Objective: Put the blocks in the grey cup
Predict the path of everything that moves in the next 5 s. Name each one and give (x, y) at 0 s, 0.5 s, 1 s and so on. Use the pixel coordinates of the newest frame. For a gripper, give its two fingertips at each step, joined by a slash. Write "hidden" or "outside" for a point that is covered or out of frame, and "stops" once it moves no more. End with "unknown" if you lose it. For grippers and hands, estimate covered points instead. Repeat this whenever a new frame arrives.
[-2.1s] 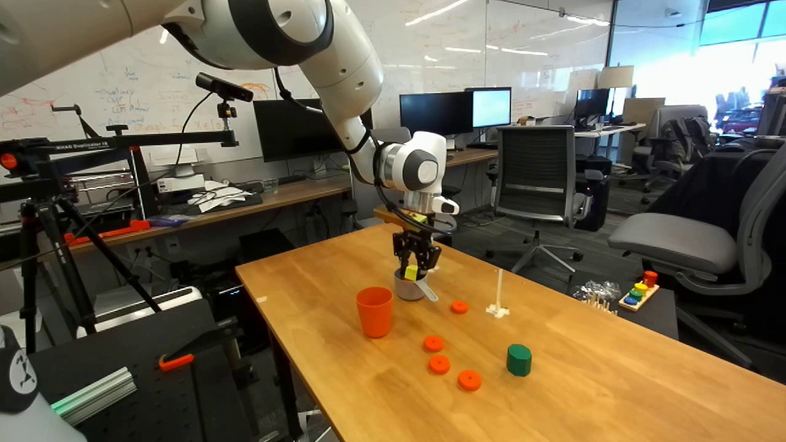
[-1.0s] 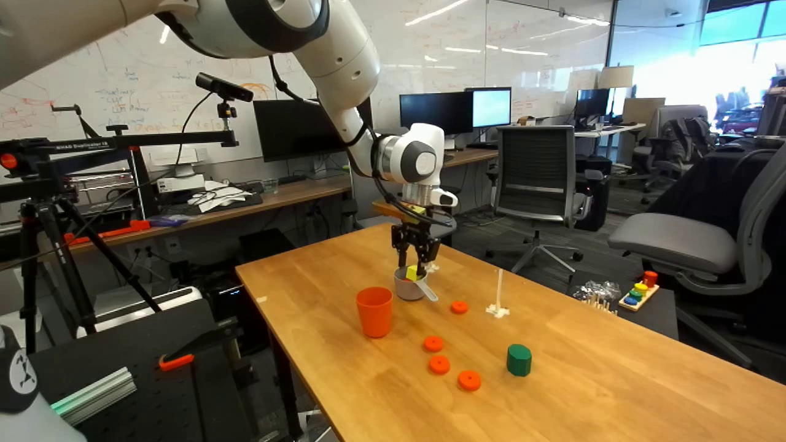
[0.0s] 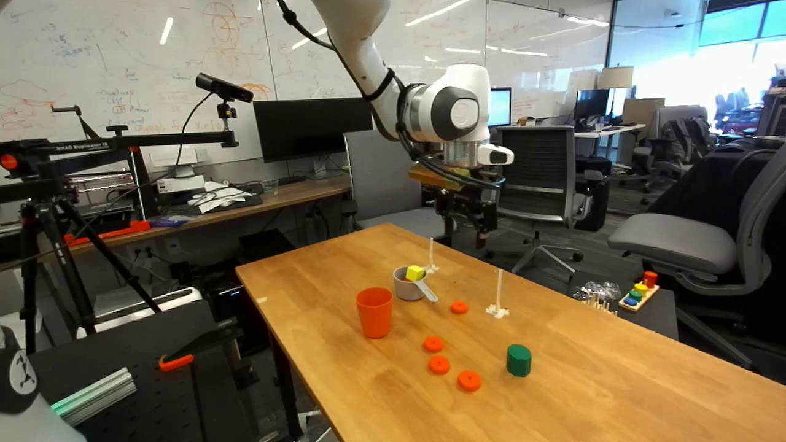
green cylinder block: (518, 360) (518, 360) (518, 360) (518, 360) (518, 360) (518, 360) (518, 360) (518, 360) (517, 359) (515, 355) (506, 327)
gripper: (480, 247)/(451, 235) (527, 280)/(493, 257) (509, 309)/(481, 279) (510, 325)/(484, 294) (518, 329)/(492, 298) (523, 344)/(498, 310) (526, 354)/(502, 319) (526, 365)/(504, 328) (524, 372)/(503, 336) (520, 365)/(510, 347) (511, 340)/(502, 325)

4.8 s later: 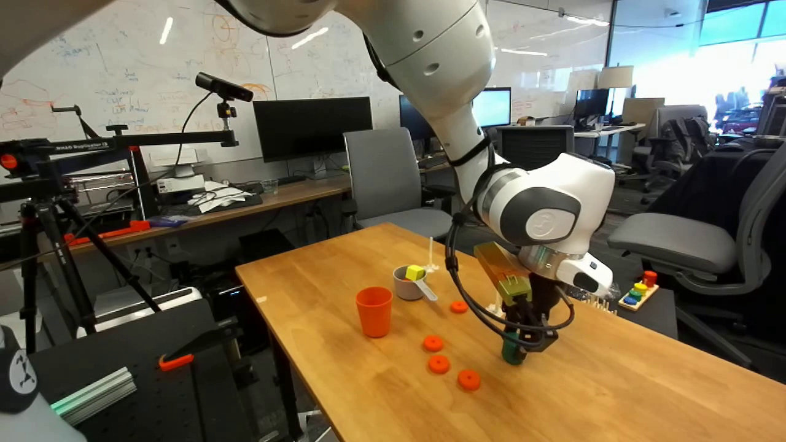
green cylinder block: (513, 350) (495, 294) (473, 264) (443, 255) (426, 252) (420, 257) (414, 262) stops
gripper: (518, 359)/(508, 342) (499, 303)/(490, 290) (476, 273)/(468, 261) (447, 263)/(439, 253) (431, 258)/(422, 249) (423, 265)/(415, 255) (418, 268)/(410, 258) stops

